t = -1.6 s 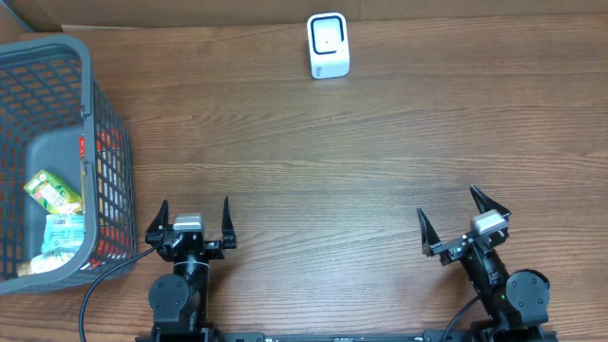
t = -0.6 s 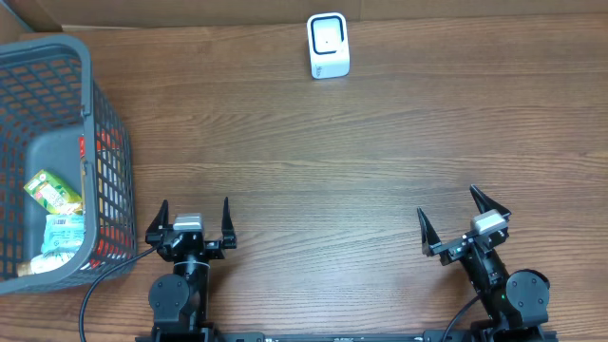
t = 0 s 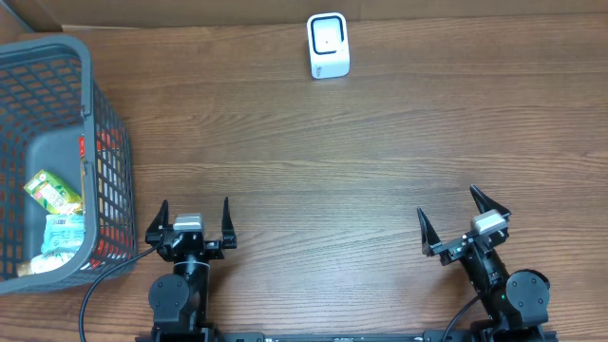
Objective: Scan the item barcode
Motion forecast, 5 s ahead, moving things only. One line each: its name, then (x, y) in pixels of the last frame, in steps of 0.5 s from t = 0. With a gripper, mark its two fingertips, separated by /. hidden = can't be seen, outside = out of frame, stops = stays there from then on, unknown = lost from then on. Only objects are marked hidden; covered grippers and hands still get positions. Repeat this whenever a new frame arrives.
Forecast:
robot's left gripper: (169, 202)/(221, 200) (169, 202)/(221, 200) (169, 202)/(221, 200) (169, 202)/(221, 200) (169, 202)/(221, 200) (169, 202)/(221, 200) (169, 202)/(221, 200) (169, 202)/(221, 200) (169, 202)/(221, 200) (170, 200)/(222, 199) (168, 184)/(225, 189)
robot's right gripper: (420, 209)/(470, 187) (420, 209)/(470, 187) (420, 209)/(470, 187) (420, 209)/(470, 187) (420, 209)/(470, 187) (420, 209)/(470, 187) (420, 209)/(470, 187) (420, 209)/(470, 187) (420, 209)/(470, 187) (421, 207)/(472, 185) (426, 200)/(479, 175)

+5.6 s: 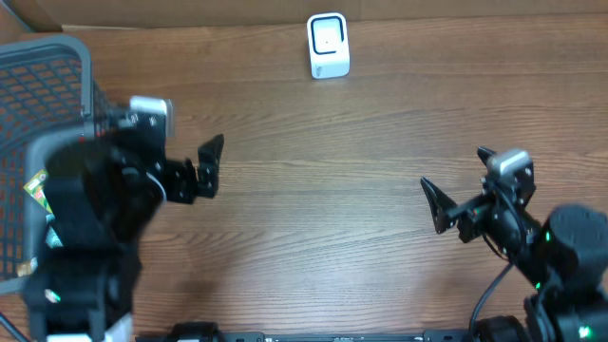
orange spaghetti pack: hidden (99, 199) (99, 199) (99, 199) (99, 199) (99, 199) (99, 195) (73, 173) (52, 116) (147, 83) (264, 126)
robot's left gripper: (151, 128)/(215, 137) (157, 101)/(217, 106) (16, 182)/(56, 132) (3, 204)/(30, 150) (56, 199)/(82, 166) (90, 196)/(114, 173) (104, 174)/(106, 172) (83, 166)/(85, 164) (27, 97)/(29, 94) (138, 33)/(142, 32) (297, 111)/(300, 111)
robot's right gripper: (423, 179)/(475, 149) (404, 151)/(449, 130) (384, 163)/(420, 146) stops

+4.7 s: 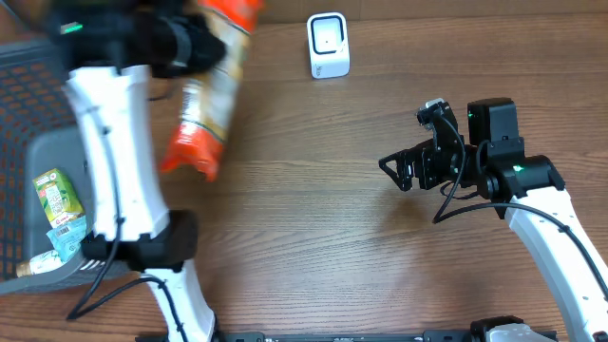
orange spaghetti pack: (212, 81) (298, 156) (323, 196) (326, 201) stops
robot's left gripper: (225, 59)/(229, 58) (308, 140)/(311, 140) (325, 176)/(346, 173) (304, 126)/(336, 123) (182, 62)/(221, 53) (4, 161)/(29, 122) (46, 216)/(58, 184) (78, 251)/(95, 210) (82, 258)/(99, 218) (84, 255)/(98, 218) (85, 242)/(91, 228)

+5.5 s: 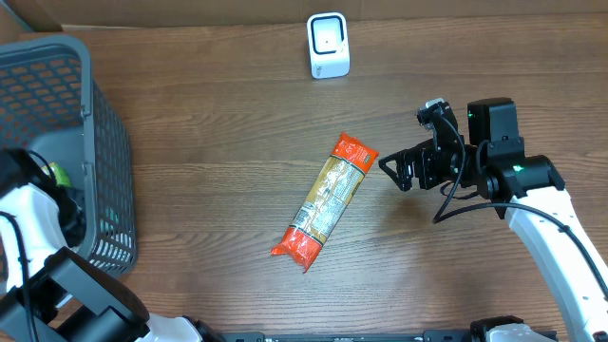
teal packet: hidden (49, 154) (128, 100) (213, 147) (276, 180) (289, 184) stops
robot's left gripper: (86, 226)/(86, 226) (26, 155)/(26, 155) (136, 106)/(137, 106) (237, 156)/(237, 156) (270, 182)/(279, 184) (282, 171)/(305, 178) (229, 88)/(258, 88) (60, 107)/(94, 85) (27, 208)/(37, 183) (58, 242)/(71, 202) (78, 261)/(91, 215)

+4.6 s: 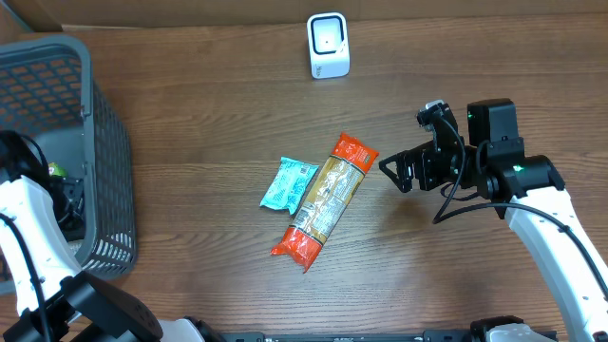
white tube with gold cap: (59, 256) hidden hidden hidden (61, 203) (55, 190) hidden hidden hidden (76, 158) (76, 158)
green and yellow pouch: (55, 195) hidden hidden hidden hidden hidden hidden hidden hidden (58, 182) hidden
robot's left gripper: (63, 250)/(78, 204) (80, 264)/(94, 219) (91, 260)/(100, 235) (89, 249)/(89, 248) (78, 213)/(78, 212) (57, 166)/(58, 166) (93, 89)/(93, 89) (61, 110)/(101, 90) outside/(20, 99) (44, 171)/(70, 136) (76, 170)/(99, 140)

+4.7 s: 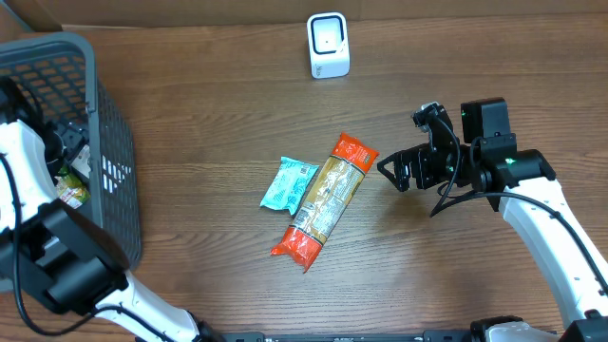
white tube with gold cap: (76, 158) (76, 158) (76, 158) (75, 157) (58, 142) (55, 90) (172, 75) (250, 105) (274, 132) (298, 158) (308, 170)
robot's left gripper: (57, 177)/(82, 143) (81, 168)/(103, 141) (91, 173)/(107, 154) (98, 169)/(99, 168) (68, 142)/(69, 140) (36, 93)/(38, 91) (200, 87)/(202, 86) (254, 134)/(256, 134) (271, 162)/(272, 162) (305, 183)/(310, 183) (295, 193)/(318, 196)

